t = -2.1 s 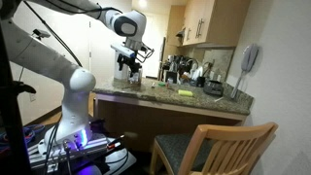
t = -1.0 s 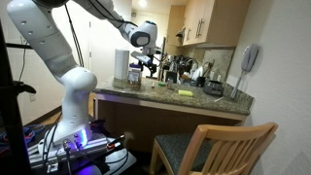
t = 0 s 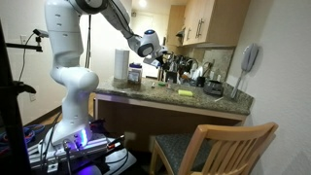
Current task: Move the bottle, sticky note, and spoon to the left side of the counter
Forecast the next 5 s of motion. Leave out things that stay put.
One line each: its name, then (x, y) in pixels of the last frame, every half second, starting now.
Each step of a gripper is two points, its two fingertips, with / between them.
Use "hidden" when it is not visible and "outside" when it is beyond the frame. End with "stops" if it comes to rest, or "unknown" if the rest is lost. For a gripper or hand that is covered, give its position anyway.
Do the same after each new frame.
small white bottle with orange label: (170, 85) (170, 85) (170, 85) (170, 85) (170, 85) (170, 85) (170, 85) (168, 79) (165, 71) (150, 69) (129, 74)
gripper: (166, 71)/(158, 69) (165, 75)/(158, 72) (163, 79)/(158, 74) (168, 81)/(163, 77) (168, 81)/(163, 77) (172, 80)/(166, 77) (173, 82)/(169, 80) (172, 82)/(168, 80) (167, 73)/(164, 71) (155, 68)/(152, 66) (134, 74)/(130, 70)

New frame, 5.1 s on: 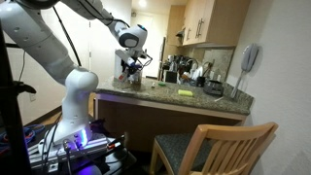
small white bottle with orange label: (123, 76) (115, 76) (118, 72) (115, 73) (115, 79) stops
gripper: (129, 77)/(125, 73) (121, 74)/(115, 72) (123, 70)/(117, 68) (119, 72)/(113, 70) (119, 77)/(113, 76) (120, 78)/(112, 77) (122, 84)/(112, 82) (122, 84)/(113, 82) (123, 83)/(113, 81) (124, 79)/(114, 78) (128, 63)/(119, 61)

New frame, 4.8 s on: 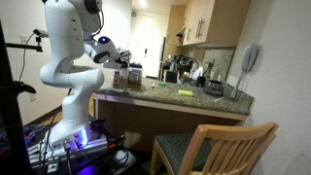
gripper: (126, 68)/(116, 67) (135, 60)/(127, 58) (158, 49)/(151, 45) (153, 57)/(146, 53) (165, 71)/(159, 66) (180, 79)/(176, 73) (185, 86)/(181, 80) (185, 90)/(180, 86) (184, 92)/(180, 88) (184, 94)/(181, 91) (185, 91)/(184, 91)

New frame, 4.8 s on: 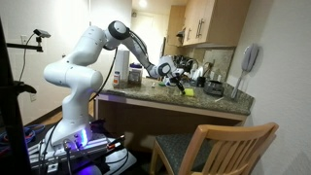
yellow sticky note pad: (187, 92) (181, 86) (174, 81) (167, 77) (158, 75) (139, 75) (129, 79) (127, 82) stops
gripper: (184, 93)/(183, 92) (186, 84)/(185, 83) (182, 79)/(181, 78) (165, 79)/(163, 77) (157, 75)/(155, 74) (140, 73)/(138, 71) (127, 81)/(125, 80) (128, 84)/(126, 84) (128, 84)/(125, 84) (126, 86)/(121, 85) (129, 86)/(118, 83)

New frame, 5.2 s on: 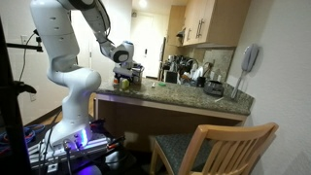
gripper: (129, 85)/(119, 83) (136, 71)/(125, 69) (143, 64)/(132, 62) (151, 71)/(141, 71) (154, 71)/(144, 70) (156, 77)/(147, 75) (159, 78)/(150, 78) (158, 81)/(150, 80) (157, 85)/(149, 83) (159, 86)/(152, 85) (156, 86)/(154, 85)

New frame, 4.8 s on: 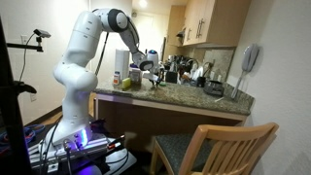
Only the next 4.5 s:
small spoon: (154, 86) (154, 86) (149, 82) (144, 77) (137, 78) (134, 82) (131, 87) (129, 89) stops
gripper: (157, 86)/(153, 85) (156, 85)/(155, 85) (157, 78)/(156, 78) (148, 76)/(147, 76) (136, 81)/(135, 80) (132, 86)/(131, 85) (133, 87)/(132, 87) (132, 88)/(130, 87) (136, 88)/(128, 84) (144, 83)/(135, 79)

